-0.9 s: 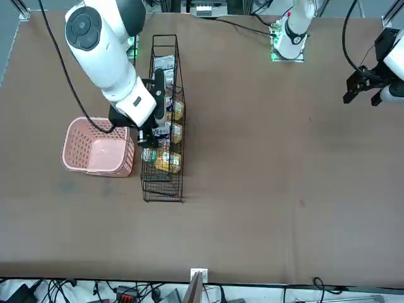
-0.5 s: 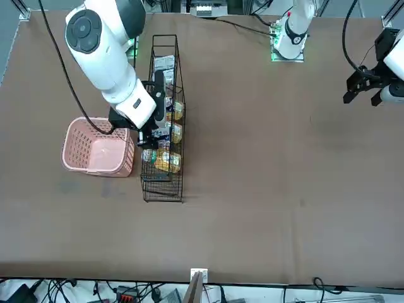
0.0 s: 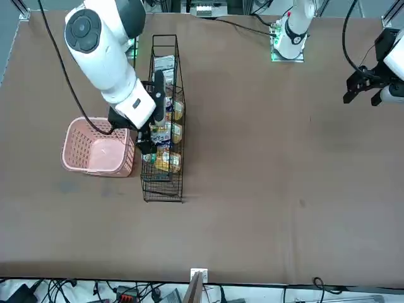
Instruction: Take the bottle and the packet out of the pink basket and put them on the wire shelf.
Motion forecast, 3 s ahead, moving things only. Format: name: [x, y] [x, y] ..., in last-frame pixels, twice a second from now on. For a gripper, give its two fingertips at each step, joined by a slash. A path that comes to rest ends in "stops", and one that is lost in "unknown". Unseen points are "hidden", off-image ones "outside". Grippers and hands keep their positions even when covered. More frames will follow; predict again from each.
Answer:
left gripper: [156, 121]/[153, 151] [151, 117]/[148, 150] [119, 108]/[108, 139] [90, 102]/[72, 129] [70, 103]/[45, 119] [62, 106]/[36, 113] [60, 106]/[33, 109]

